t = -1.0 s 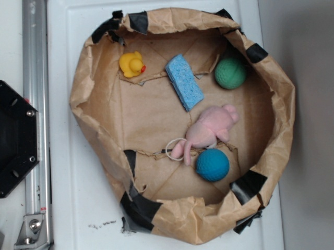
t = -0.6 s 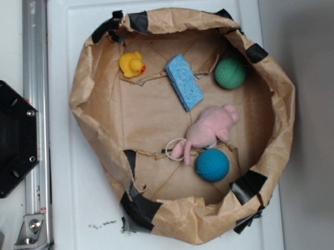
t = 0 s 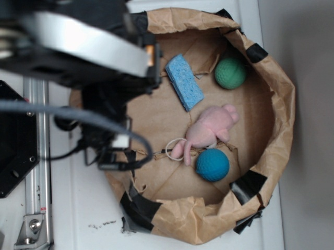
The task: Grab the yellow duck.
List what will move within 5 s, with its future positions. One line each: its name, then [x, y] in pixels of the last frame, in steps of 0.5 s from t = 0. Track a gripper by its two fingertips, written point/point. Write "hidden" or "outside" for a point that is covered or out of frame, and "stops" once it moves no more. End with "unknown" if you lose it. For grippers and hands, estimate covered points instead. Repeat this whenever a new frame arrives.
black robot gripper: [107, 102]/[112, 55] [152, 93]/[161, 51] [152, 88]/[159, 48] [152, 86]/[158, 47] [148, 93]/[155, 53] [139, 106]/[148, 65] [134, 98]/[142, 57] [129, 81]/[135, 41] [128, 82]/[134, 43] [133, 84]/[141, 46] [137, 80]/[144, 47]

